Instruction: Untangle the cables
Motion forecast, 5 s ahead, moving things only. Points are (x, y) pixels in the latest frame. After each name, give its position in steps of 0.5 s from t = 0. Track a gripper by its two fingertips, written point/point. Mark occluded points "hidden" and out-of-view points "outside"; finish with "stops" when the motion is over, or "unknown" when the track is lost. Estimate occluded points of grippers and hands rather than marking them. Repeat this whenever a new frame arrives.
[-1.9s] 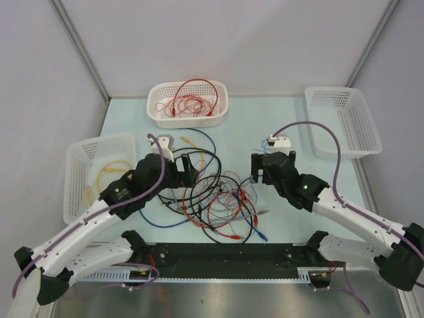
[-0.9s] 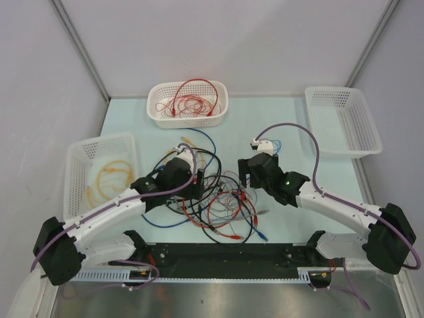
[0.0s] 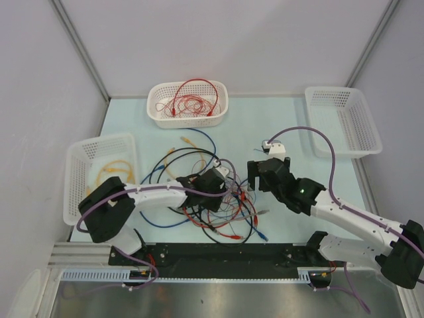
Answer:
red ethernet cable: (224, 213) (225, 211) (230, 173) (224, 168) (228, 152) (231, 135) (233, 132) (239, 126) (240, 122) (232, 125) (228, 128)
thin red wire: (225, 197) (226, 196) (230, 184) (230, 182) (234, 172) (238, 163) (248, 167) (250, 168) (248, 167) (243, 172) (240, 174)
thin blue wire: (229, 202) (229, 202) (229, 191) (229, 200) (233, 208) (238, 215) (240, 218) stops
tangled thin red and dark wires: (222, 193) (223, 193) (224, 182) (222, 189) (224, 191) (225, 193) stops
robot's left gripper: (209, 201)/(219, 206) (214, 198)/(214, 198) (215, 156)/(215, 156) (210, 152)/(210, 152) (211, 155)/(211, 155) (195, 153)/(218, 165) (182, 152)/(206, 160) (200, 169)/(218, 180) (207, 154)/(223, 169) (219, 151)/(233, 170) (236, 152)/(240, 158)
robot's right gripper: (249, 178)/(272, 175) (253, 179)/(276, 176) (256, 167)/(278, 166) (252, 155)/(272, 152) (239, 156)/(250, 152) (249, 130)/(249, 130) (260, 128)/(260, 128) (263, 123)/(263, 123) (261, 120)/(261, 120) (253, 126)/(253, 126) (247, 130)/(247, 130)

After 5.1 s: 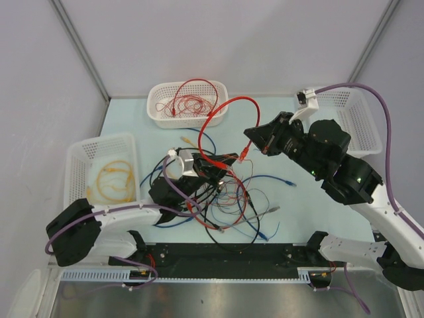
red ethernet cable: (227, 128) (246, 124) (265, 122) (279, 130) (273, 134) (266, 132) (262, 132) (254, 134) (246, 141) (245, 146) (240, 152)
thin red wire: (240, 174) (239, 158) (227, 137) (169, 107) (186, 76) (183, 73) (184, 94) (187, 103) stops
robot's left gripper: (237, 154)/(237, 154) (192, 144)/(192, 144) (180, 134)/(180, 134) (165, 91)/(165, 91) (180, 69)/(180, 69) (171, 55)/(171, 55) (175, 78)/(183, 72) (175, 72)/(194, 64) (215, 110)/(227, 118) (217, 121)/(226, 139) (223, 128)/(231, 145)
robot's right gripper: (247, 130)/(247, 130) (269, 123)/(269, 123) (296, 126)/(296, 126) (296, 144)/(296, 144) (293, 147)/(293, 147) (284, 143)/(284, 143) (281, 145)/(281, 145) (271, 145)/(271, 145) (267, 150)/(267, 150) (267, 155)/(267, 155) (259, 159)/(259, 159)

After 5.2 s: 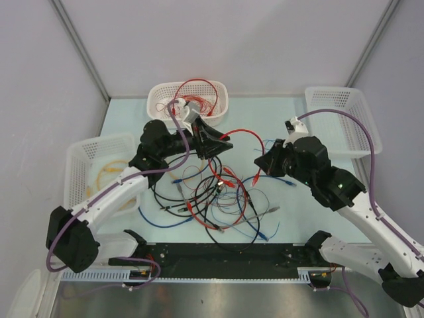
red ethernet cable: (237, 154) (219, 114) (200, 71) (182, 92) (180, 102) stops
red ethernet cable: (222, 204) (222, 204) (222, 204) (222, 204) (222, 204) (222, 204) (222, 204) (218, 200) (214, 192) (228, 185) (231, 185)
grey ethernet cable: (223, 212) (223, 212) (223, 212) (223, 212) (223, 212) (223, 212) (223, 212) (223, 213) (224, 214) (237, 212) (238, 213)
robot's left gripper: (230, 138)/(233, 145) (229, 112)/(229, 112) (192, 62)/(192, 62) (171, 82)/(190, 76) (177, 92)/(200, 86) (188, 158)/(210, 157) (179, 178)/(200, 176) (178, 184)/(199, 182) (177, 180)/(197, 179) (194, 159)/(209, 168) (236, 181)/(244, 197)
robot's right gripper: (257, 160)/(257, 160) (252, 159)/(270, 159) (267, 155)/(286, 157) (267, 152)/(286, 154) (266, 154)/(285, 157) (262, 173)/(276, 176) (234, 169)/(249, 169) (227, 174)/(238, 172) (228, 155)/(230, 155) (246, 145)/(248, 145) (248, 149)/(250, 149)

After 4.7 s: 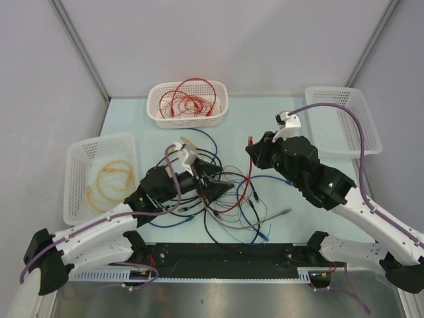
red ethernet cable: (231, 185) (231, 185) (227, 182) (208, 132) (204, 105) (201, 97) (199, 97) (196, 99) (194, 104) (190, 127) (186, 109)
thin blue wire: (237, 219) (237, 219) (237, 218) (228, 204) (222, 193) (215, 182) (213, 179) (212, 178) (219, 159) (256, 112) (270, 129)
grey ethernet cable: (238, 213) (238, 213) (238, 212) (228, 204) (225, 200) stops
black cable: (223, 192) (223, 192) (223, 191) (216, 180) (212, 173) (210, 170) stops
tangled thin red and dark wires: (233, 195) (233, 195) (232, 194) (224, 183) (220, 175) stops
robot's left gripper: (223, 168)/(233, 184) (245, 187)/(249, 196) (244, 185)/(244, 185) (203, 108)/(203, 108) (221, 102)/(221, 102) (211, 91)/(211, 91) (209, 93)/(209, 93) (207, 97)/(207, 97) (206, 104)/(206, 104) (206, 118)/(206, 118) (205, 125)/(205, 125)
robot's right gripper: (248, 147)/(250, 147) (248, 150)/(250, 150) (245, 152)/(263, 151) (273, 152)/(292, 153) (271, 160)/(290, 160) (245, 183)/(261, 179) (222, 179)/(236, 174) (219, 170)/(234, 165) (237, 155)/(237, 155) (290, 118)/(290, 118) (296, 119)/(296, 119)

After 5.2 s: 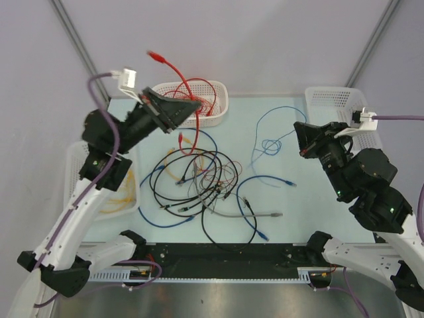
red ethernet cable: (184, 101) (166, 73) (185, 70) (187, 91) (187, 98) stops
thin blue wire: (274, 136) (275, 140) (267, 144) (264, 147) (267, 143) (301, 109) (344, 75) (351, 92) (334, 123) (329, 125) (329, 125)
robot's left gripper: (200, 102)/(200, 102) (192, 59)/(192, 59) (199, 62)/(199, 62) (191, 63)/(202, 62) (188, 75)/(210, 75) (201, 124)/(221, 123) (190, 157)/(209, 158) (185, 170)/(204, 170) (188, 175)/(207, 175) (188, 178)/(207, 178) (187, 183)/(206, 182)
robot's right gripper: (295, 122)/(295, 122) (293, 129)/(293, 129) (286, 132)/(286, 132) (280, 132)/(280, 132) (278, 133)/(278, 133) (315, 101)/(315, 101) (374, 59)/(374, 59) (375, 85)/(375, 85) (346, 84)/(360, 98) (283, 99)/(301, 108) (247, 153)/(265, 154)

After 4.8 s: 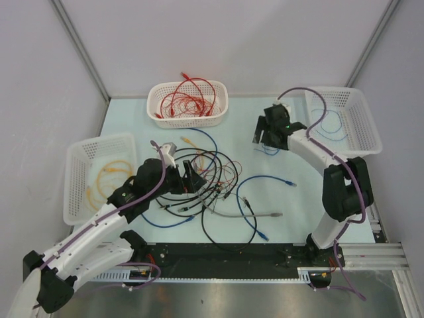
coiled thin blue wire: (270, 147) (270, 147) (270, 148) (270, 150) (281, 115) (333, 92) (274, 108) (308, 111) (329, 113) (325, 121) (325, 123)
robot's left gripper: (187, 181)/(205, 180) (186, 184)/(204, 183) (186, 185)/(205, 183) (186, 186)/(205, 184) (185, 186)/(204, 184) (185, 186)/(204, 185) (188, 174)/(204, 174) (188, 184)/(204, 182) (181, 187)/(199, 185) (180, 186)/(198, 185) (172, 185)/(192, 181)
robot's right gripper: (257, 140)/(275, 144) (259, 151)/(276, 153) (260, 150)/(272, 152) (263, 150)/(263, 150) (277, 110)/(277, 110) (326, 84)/(326, 84) (282, 96)/(282, 96) (324, 93)/(324, 93) (345, 93)/(345, 93) (333, 95)/(343, 110) (239, 121)/(254, 124)

